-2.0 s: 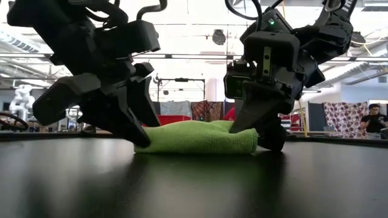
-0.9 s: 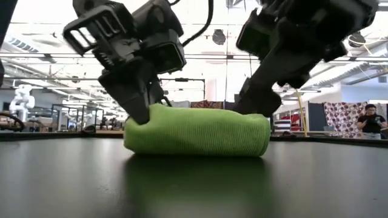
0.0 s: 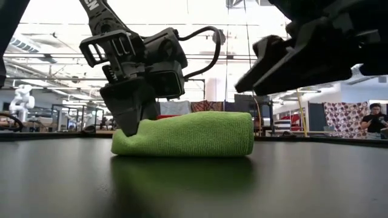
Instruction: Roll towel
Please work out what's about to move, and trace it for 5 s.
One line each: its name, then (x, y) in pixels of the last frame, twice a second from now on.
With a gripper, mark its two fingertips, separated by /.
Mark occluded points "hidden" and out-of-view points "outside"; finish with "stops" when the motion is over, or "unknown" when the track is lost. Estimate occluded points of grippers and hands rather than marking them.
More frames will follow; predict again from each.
green towel: (185, 135) (185, 136) (182, 138) (179, 138) (178, 137) (179, 137) (181, 140) (181, 134) (179, 137) stops
left gripper: (130, 136)/(141, 133) (133, 131)/(144, 130) (133, 130)/(144, 129) (133, 127)/(144, 126) (157, 114)/(160, 111) (112, 128)/(141, 118) (112, 157)/(131, 141) (125, 156)/(135, 142) (116, 147)/(130, 138) (121, 140)/(133, 134) (125, 134)/(137, 131)
right gripper: (256, 93)/(237, 90) (249, 129)/(232, 120) (241, 147)/(237, 134) (232, 149)/(235, 137) (232, 148)/(247, 141) (229, 140)/(246, 139) (227, 135)/(245, 139) (222, 108)/(244, 127) (270, 79)/(237, 102) (254, 105)/(234, 115) (237, 130)/(230, 127)

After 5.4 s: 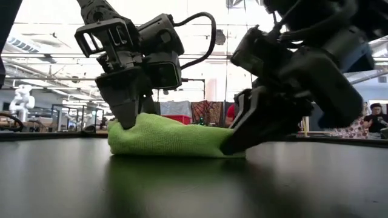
green towel: (176, 137) (174, 135) (173, 135) (172, 134) (176, 135) (180, 135) (184, 135) (184, 135) (180, 135) stops
left gripper: (128, 128)/(140, 128) (127, 109)/(147, 117) (113, 118)/(138, 117) (110, 145)/(126, 129) (114, 152)/(123, 137) (114, 144)/(126, 134) (121, 136)/(133, 131) (126, 126)/(136, 126) (126, 118)/(134, 121) (123, 113)/(134, 117) (117, 101)/(133, 102)
right gripper: (224, 151)/(227, 137) (223, 143)/(236, 138) (218, 130)/(240, 139) (209, 120)/(233, 138) (219, 107)/(233, 129) (244, 74)/(232, 106) (258, 87)/(236, 102) (258, 130)/(239, 120) (244, 153)/(237, 135) (233, 144)/(242, 138) (234, 132)/(251, 141)

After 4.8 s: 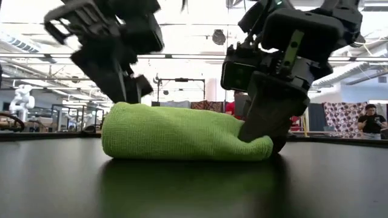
green towel: (183, 133) (176, 133) (177, 137) (185, 134) (199, 130) (210, 131) (217, 131) (211, 132) (206, 132) (200, 131) (196, 132)
left gripper: (122, 106)/(135, 111) (109, 93)/(131, 88) (107, 153)/(124, 133) (116, 153)/(126, 138) (130, 138)/(138, 129) (146, 121)/(149, 128) (159, 112)/(147, 142) (159, 108)/(145, 143) (151, 101)/(146, 128) (144, 75)/(157, 99) (122, 92)/(148, 91)
right gripper: (241, 139)/(254, 140) (224, 123)/(246, 142) (219, 123)/(244, 142) (226, 107)/(248, 130) (257, 87)/(259, 110) (291, 95)/(268, 104) (294, 109)/(269, 105) (283, 157)/(268, 135) (261, 152)/(267, 137) (259, 146)/(272, 142) (247, 133)/(267, 144)

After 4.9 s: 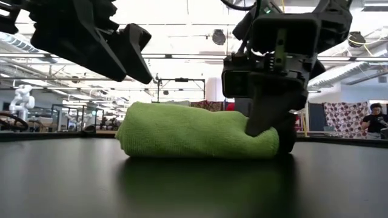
green towel: (196, 131) (195, 135) (199, 135) (199, 136) (207, 130) (207, 134) (205, 140) (207, 138) stops
left gripper: (121, 79)/(149, 82) (126, 141)/(147, 128) (141, 141)/(147, 130) (136, 148)/(142, 138) (152, 125)/(162, 119) (158, 125)/(144, 131) (155, 139)/(136, 142) (154, 105)/(143, 128) (167, 48)/(150, 82) (159, 31)/(158, 48) (145, 44)/(146, 58)
right gripper: (250, 134)/(269, 144) (235, 129)/(257, 144) (235, 127)/(258, 144) (244, 111)/(258, 140) (259, 53)/(245, 82) (274, 100)/(255, 108) (256, 148)/(249, 137) (261, 142)/(252, 136) (276, 35)/(250, 58) (306, 8)/(282, 19) (314, 26)/(297, 34)

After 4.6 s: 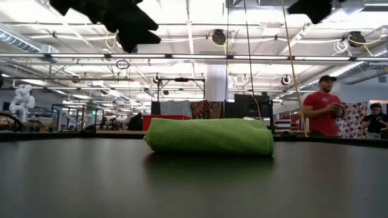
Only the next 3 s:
left gripper: (157, 27)/(159, 41) (142, 48)/(143, 62) (126, 70)/(126, 82) (120, 77)/(119, 89) stops
right gripper: (312, 3)/(289, 11) (314, 32)/(299, 39) (316, 60)/(310, 68) (316, 71)/(314, 79) stops

